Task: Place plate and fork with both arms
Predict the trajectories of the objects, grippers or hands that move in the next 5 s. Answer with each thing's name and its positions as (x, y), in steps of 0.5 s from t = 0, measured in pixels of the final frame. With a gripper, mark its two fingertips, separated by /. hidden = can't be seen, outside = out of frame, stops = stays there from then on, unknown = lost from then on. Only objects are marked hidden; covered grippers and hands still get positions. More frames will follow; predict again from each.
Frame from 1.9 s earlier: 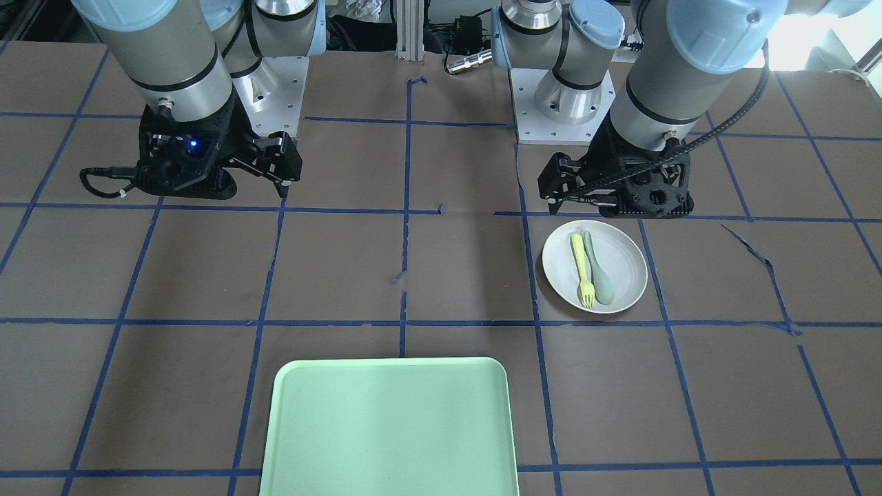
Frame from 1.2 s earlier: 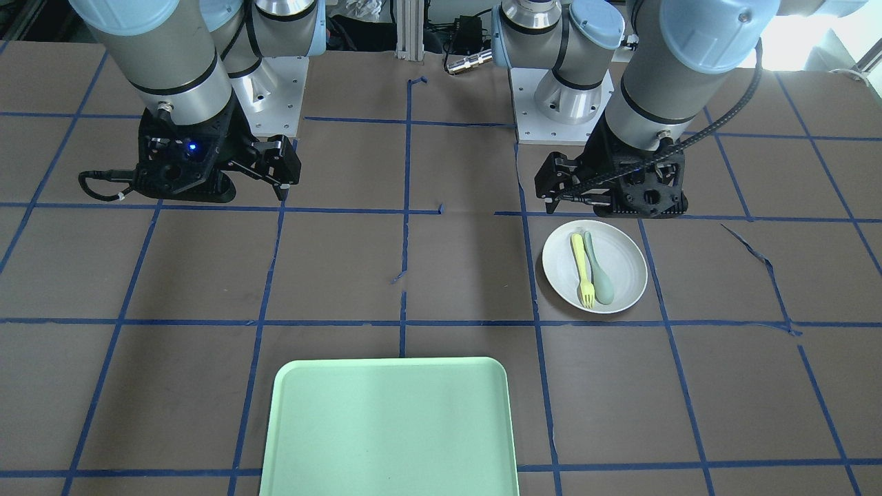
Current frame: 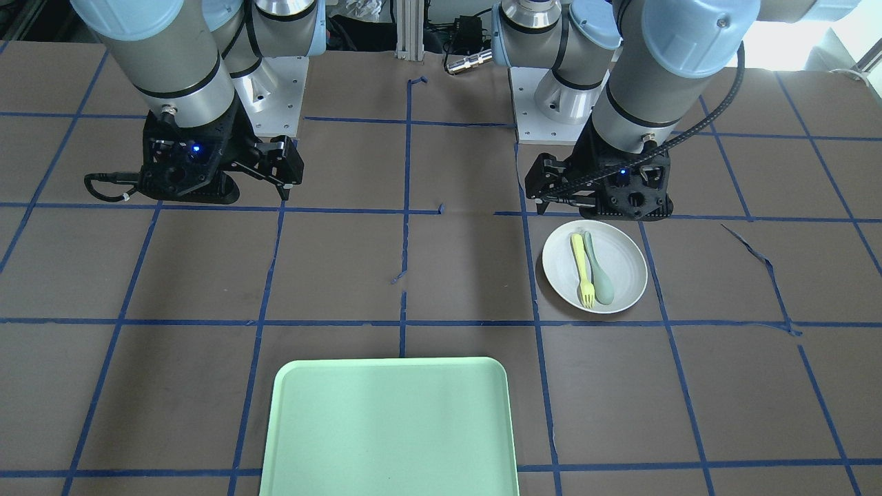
robot's left gripper: (604, 211)/(541, 211) (601, 213)/(538, 212) (600, 212)/(537, 212) (594, 212)/(532, 210) (594, 213)/(532, 212) (604, 208)/(541, 207) (616, 213)/(554, 214) (677, 236)/(622, 242) (690, 260)/(642, 259) (664, 272)/(623, 264) (655, 271)/(626, 264)

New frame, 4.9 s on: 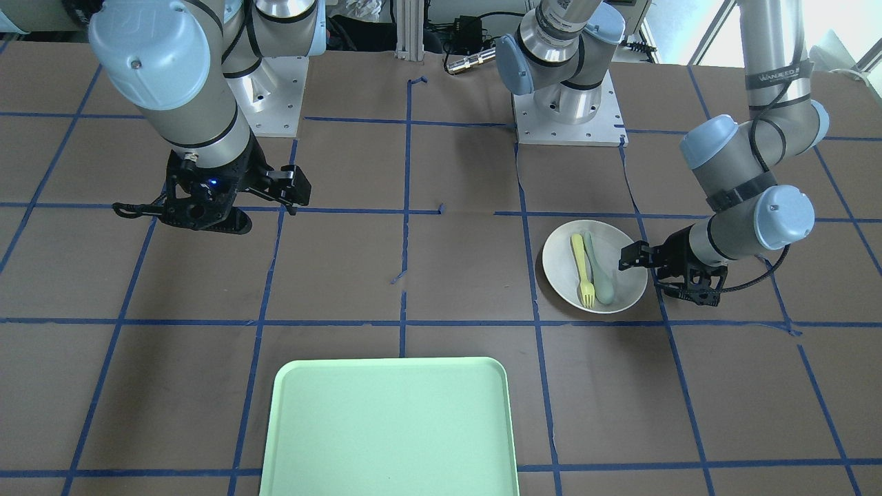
white round plate: (594, 266) (600, 267) (601, 281) (564, 325) (452, 404) (395, 431) (389, 430) stops
yellow plastic fork: (583, 270) (589, 270) (588, 285) (551, 329) (444, 408) (389, 436) (383, 434) stops
pale green spoon: (598, 270) (604, 271) (604, 283) (568, 322) (462, 399) (407, 427) (401, 426) stops
robot's left gripper: (656, 272)/(624, 264) (647, 272)/(644, 271) (650, 280)/(648, 280) (614, 326)/(612, 326) (502, 404)/(500, 404) (455, 427)/(453, 427) (452, 424)/(441, 423) (501, 424)/(458, 421) (595, 361)/(538, 356) (632, 332)/(577, 329) (633, 328)/(578, 324)
robot's right gripper: (292, 209)/(229, 202) (289, 210)/(226, 203) (285, 212)/(222, 206) (284, 212)/(221, 205) (290, 210)/(227, 204) (292, 210)/(229, 204) (292, 212)/(229, 206) (293, 253)/(228, 247) (324, 351)/(260, 349) (355, 407)/(315, 407) (375, 425)/(345, 427)

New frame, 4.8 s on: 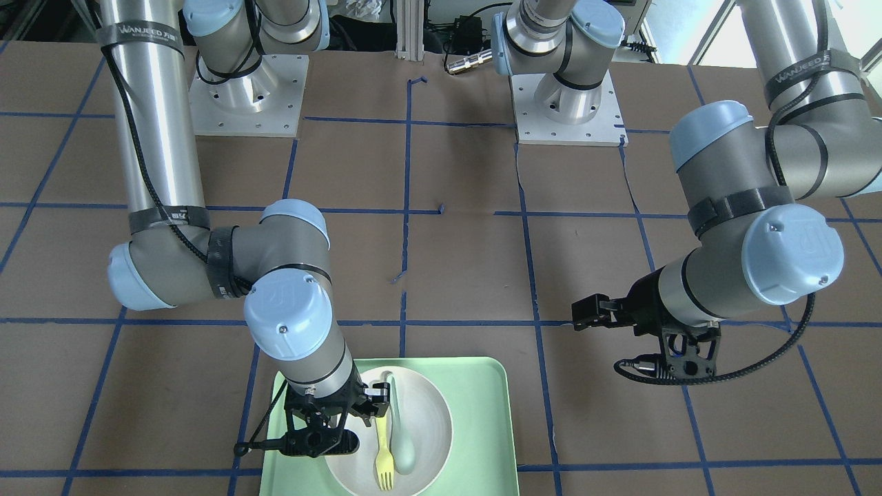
yellow plastic fork: (382, 435) (382, 435) (382, 435) (381, 436) (376, 441) (363, 446) (336, 450) (312, 452) (304, 451) stops
robot's left gripper: (632, 328)/(578, 325) (633, 329)/(578, 325) (636, 336)/(581, 332) (637, 339)/(582, 336) (637, 340)/(582, 336) (638, 340)/(582, 336) (636, 339)/(581, 335) (629, 337)/(574, 333) (634, 332)/(577, 328) (646, 293)/(586, 293) (637, 250)/(578, 257)
robot's right gripper: (367, 419)/(335, 421) (379, 426)/(350, 428) (387, 423)/(358, 426) (387, 423)/(362, 425) (379, 423)/(369, 424) (374, 423)/(363, 424) (327, 438)/(316, 438) (315, 439)/(304, 439) (323, 424)/(278, 425) (298, 331)/(232, 329) (283, 225)/(212, 220)

